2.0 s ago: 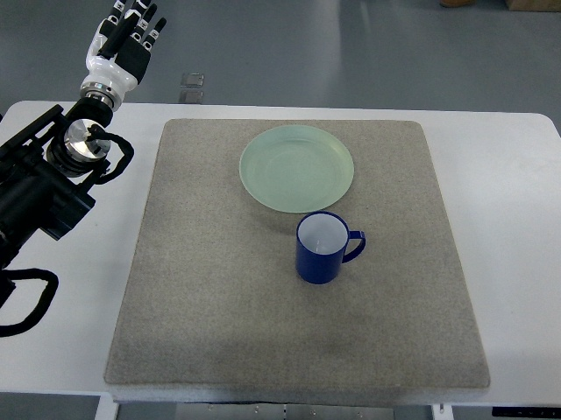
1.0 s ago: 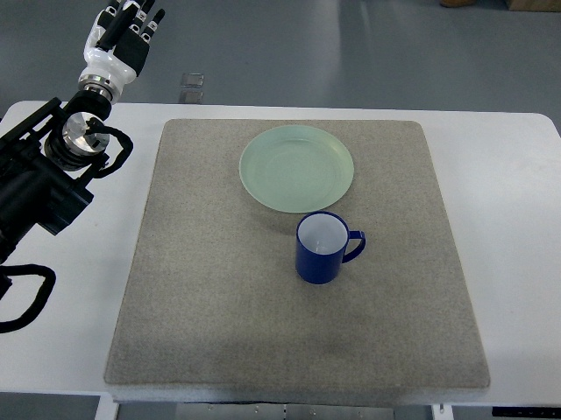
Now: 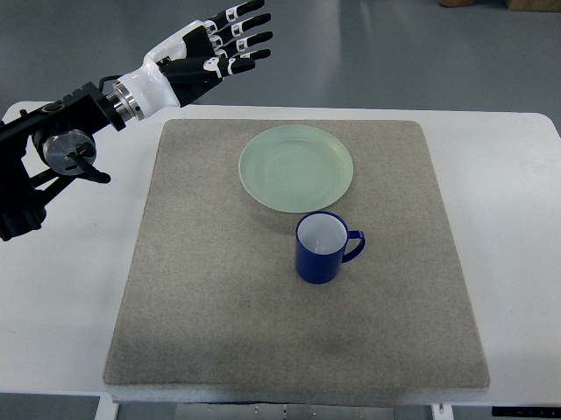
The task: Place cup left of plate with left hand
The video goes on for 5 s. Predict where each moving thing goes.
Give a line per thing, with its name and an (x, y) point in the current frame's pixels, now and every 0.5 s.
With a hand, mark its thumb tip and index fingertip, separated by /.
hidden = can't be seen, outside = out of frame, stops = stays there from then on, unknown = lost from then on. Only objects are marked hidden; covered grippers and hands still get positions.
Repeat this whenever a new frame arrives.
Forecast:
black and white robot hand: (253, 64)/(262, 3) (241, 152)/(264, 93) (245, 208)/(273, 149) (261, 243)/(295, 184) (277, 255)/(311, 196) (287, 260)/(320, 201) (298, 264)/(330, 206) (308, 267)/(339, 207) (318, 269)/(348, 208) (328, 266)/(347, 209) (334, 255)/(337, 205)

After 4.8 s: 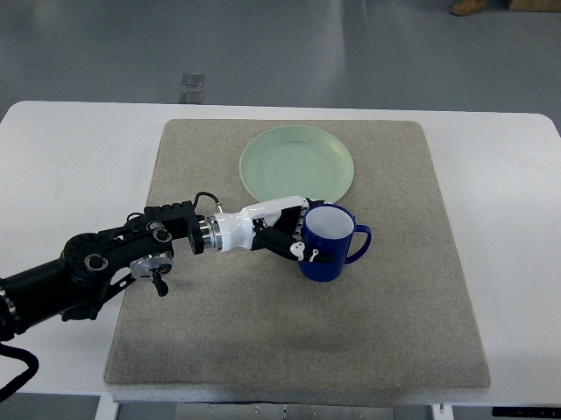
blue mug with white interior: (331, 242) (329, 215) (301, 156) (243, 113) (197, 112) (184, 132) (190, 145) (192, 150) stops
black and white robot hand: (333, 259)/(337, 208) (332, 231)/(331, 180) (308, 170)/(295, 121) (256, 126)/(231, 81) (213, 122)/(182, 81) (201, 141)/(169, 102) (205, 152)/(176, 112) (206, 154)/(183, 101) (208, 138)/(184, 81) (198, 100)/(175, 47) (167, 61)/(152, 29)

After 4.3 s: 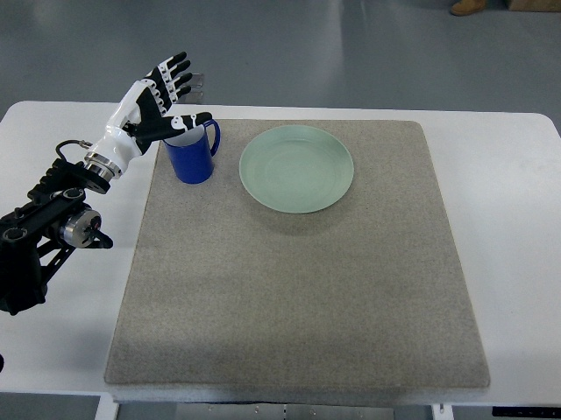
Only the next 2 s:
black and white robot hand: (210, 115)/(185, 54) (180, 77)/(161, 36) (149, 38)/(138, 18) (118, 0)/(114, 0) (119, 0)/(115, 0)

